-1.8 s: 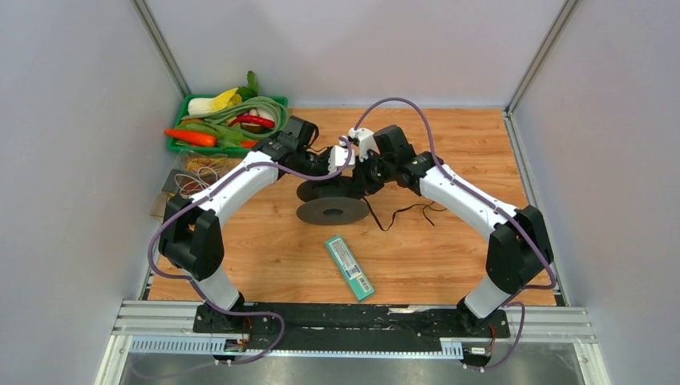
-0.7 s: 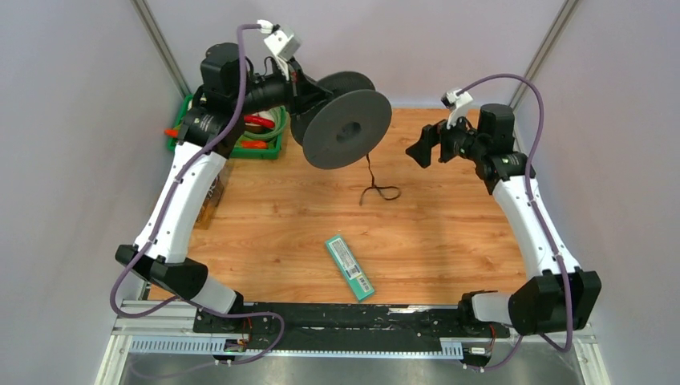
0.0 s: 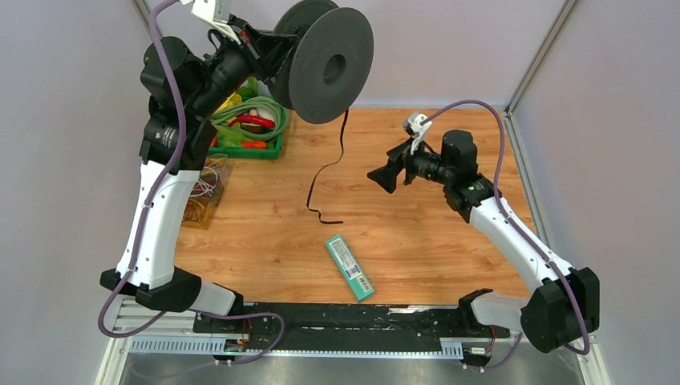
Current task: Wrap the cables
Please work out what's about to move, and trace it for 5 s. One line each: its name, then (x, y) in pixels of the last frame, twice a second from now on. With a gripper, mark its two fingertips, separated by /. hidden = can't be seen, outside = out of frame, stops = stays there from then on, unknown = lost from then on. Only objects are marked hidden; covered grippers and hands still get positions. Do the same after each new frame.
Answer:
dark grey spool: (321, 61) (316, 55) (309, 53) (306, 58) (305, 63) (275, 85) (297, 142) (307, 168) (313, 180) (313, 142) (315, 107)
thin black cable: (322, 172) (321, 167) (331, 152) (328, 158) (323, 166) (339, 183) (345, 177) (338, 159) (361, 154) (365, 159) (363, 166)
robot's left gripper: (295, 34)/(295, 34) (286, 26)/(286, 26) (276, 23)/(276, 23) (272, 27)/(272, 27) (274, 36)/(274, 36) (250, 66)/(250, 66) (280, 123)/(280, 123) (296, 144)/(296, 144) (307, 157)/(307, 157) (301, 95)/(301, 95) (295, 78)/(295, 78)
robot's right gripper: (369, 173)/(387, 153) (336, 168)/(351, 148) (308, 188)/(326, 168) (324, 194)/(342, 170) (310, 187)/(318, 176) (319, 191)/(319, 191) (321, 178)/(321, 178) (319, 156)/(319, 156) (358, 118)/(367, 93) (365, 155)/(377, 134) (355, 170)/(367, 148)

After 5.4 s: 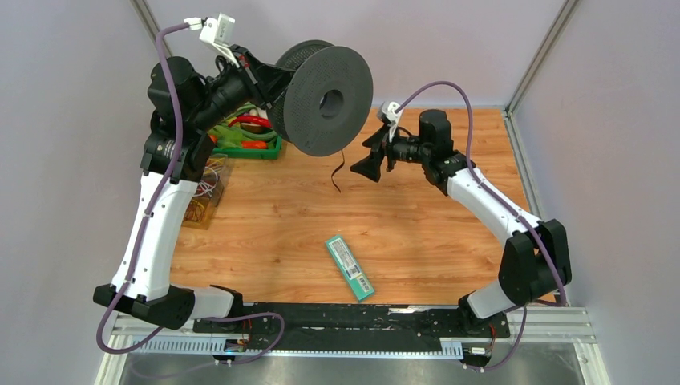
dark grey spool: (320, 98) (320, 93) (316, 84) (300, 77) (296, 86) (294, 120) (315, 169) (315, 171) (322, 178) (324, 180) (326, 172)
thin black cable: (338, 168) (358, 144) (356, 146) (349, 143) (342, 156) (310, 164) (321, 142) (323, 142) (336, 161) (342, 174) (345, 172)
robot's left gripper: (296, 70)/(296, 70) (295, 65)/(295, 65) (288, 56)/(288, 56) (265, 58)/(265, 58) (268, 68)/(268, 68) (275, 103)/(275, 103) (304, 147)/(304, 147) (307, 148)/(307, 148) (313, 162)/(313, 162) (322, 170)/(322, 170) (327, 170)/(327, 170)
robot's right gripper: (351, 167)/(362, 144) (342, 172)/(350, 151) (346, 171)/(347, 168) (348, 183)/(350, 179) (350, 184)/(350, 184) (319, 175)/(319, 175) (322, 137)/(322, 137) (333, 126)/(333, 126) (358, 151)/(358, 151) (361, 169)/(361, 169) (363, 165)/(363, 165)

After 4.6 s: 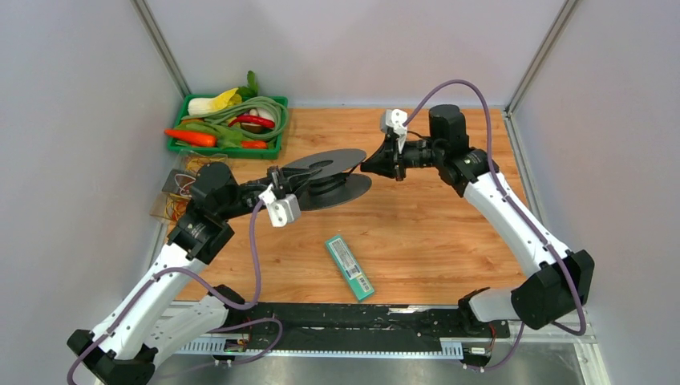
dark grey spool: (324, 179) (327, 170) (329, 173) (334, 169) (343, 156) (358, 122) (367, 115) (366, 119) (363, 117) (360, 116) (357, 116)
thin black cable: (342, 175) (346, 170) (343, 165) (351, 157) (358, 150) hidden hidden hidden hidden hidden hidden
robot's left gripper: (322, 171)/(322, 171) (328, 165)/(328, 165) (326, 163)/(326, 163) (329, 164)/(329, 164) (330, 134)/(330, 134) (337, 101)/(337, 101) (350, 98)/(350, 98) (349, 121)/(349, 121) (327, 120)/(336, 112) (319, 113)/(329, 105) (327, 93)/(339, 90)
robot's right gripper: (362, 167)/(362, 167) (364, 164)/(364, 164) (361, 158)/(361, 158) (361, 151)/(361, 151) (379, 148)/(379, 148) (382, 126)/(382, 126) (389, 109)/(389, 109) (383, 129)/(383, 129) (380, 120)/(380, 120) (380, 123)/(381, 125) (384, 120)/(390, 126)

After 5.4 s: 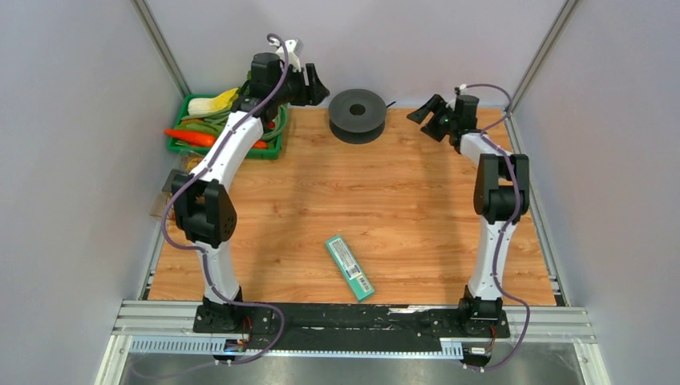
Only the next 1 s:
robot's left gripper: (313, 91)/(329, 92) (274, 119)/(293, 125) unknown
robot's right gripper: (410, 116)/(423, 127) (435, 110)/(459, 113) unknown

